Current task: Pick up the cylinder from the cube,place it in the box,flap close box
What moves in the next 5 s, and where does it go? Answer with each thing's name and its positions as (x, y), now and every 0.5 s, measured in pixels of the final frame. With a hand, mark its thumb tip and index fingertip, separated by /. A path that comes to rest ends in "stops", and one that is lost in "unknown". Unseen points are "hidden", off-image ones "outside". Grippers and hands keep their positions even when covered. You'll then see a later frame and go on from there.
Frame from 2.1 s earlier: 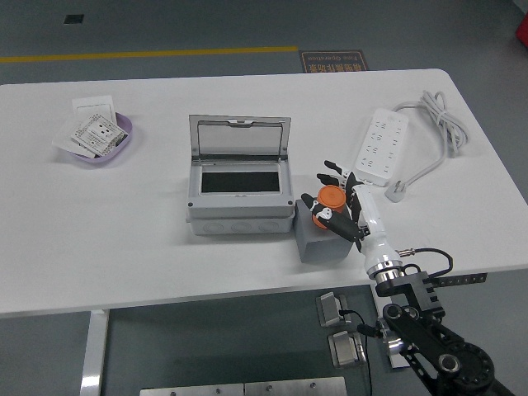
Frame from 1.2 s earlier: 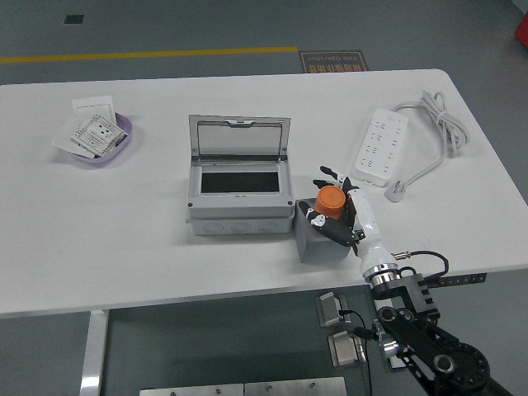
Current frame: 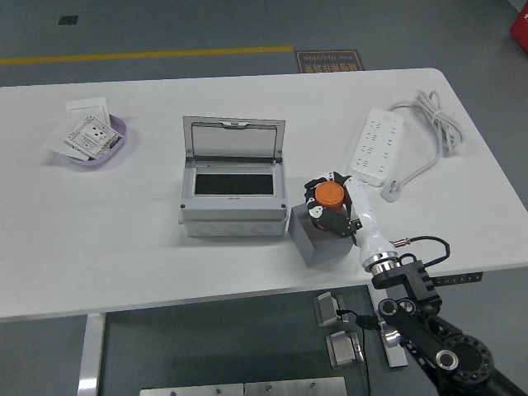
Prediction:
orange cylinder: (328, 205) (310, 189) (272, 177) (259, 168) (257, 169) (252, 170) (250, 172) (248, 177) (235, 182) stops
black and white robot hand: (309, 198)/(305, 186) (285, 188)/(279, 176) (249, 182)/(242, 171) (238, 176)/(231, 167) (237, 178)/(230, 169) (231, 180)/(223, 171) (227, 177)/(219, 165) (220, 178)/(220, 156) (204, 188)/(215, 153) (195, 183)/(207, 144) (201, 159)/(214, 121)

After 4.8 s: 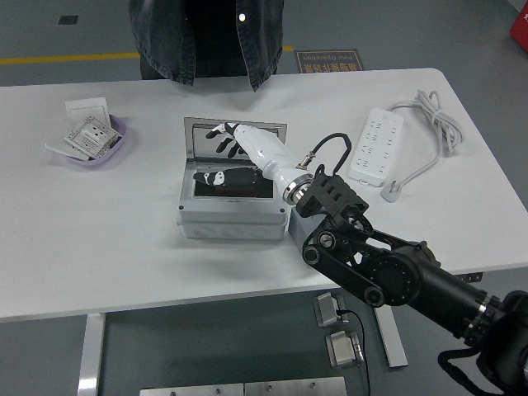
transparent hinged box lid: (234, 142) (234, 142) (234, 142) (234, 142) (234, 145) (234, 154) (232, 161) (232, 175) (232, 181) stops
black and white robot hand: (194, 176)/(206, 137) (211, 134)/(227, 98) (229, 120)/(247, 89) (229, 125)/(248, 94) (224, 144)/(240, 111) (226, 162)/(240, 127) (224, 178)/(236, 142) (227, 185)/(240, 149) (260, 169)/(272, 134) (381, 133)/(398, 111) (505, 106)/(480, 101)
human hand: outside outside (227, 113)/(231, 123) (224, 134)/(232, 150) (223, 139)/(232, 156) (223, 138)/(232, 155) (223, 137)/(231, 156) (222, 136)/(231, 157) (222, 135)/(232, 157) (218, 123)/(233, 148) outside

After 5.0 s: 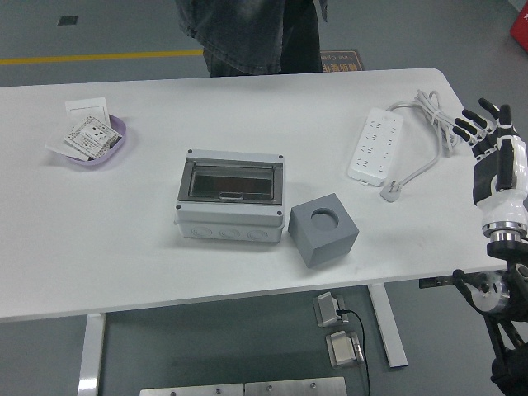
black and white robot hand: (505, 106)/(480, 101) (517, 97)/(468, 91) (494, 90)/(449, 86) (504, 86)/(466, 84) (516, 82)/(483, 81) (524, 80)/(494, 78) (526, 82)/(498, 78) (526, 83)/(501, 80) (522, 82)/(497, 80) stops
human hand: outside outside outside outside outside (423, 16)/(419, 22) (220, 34)/(206, 32) outside outside outside outside

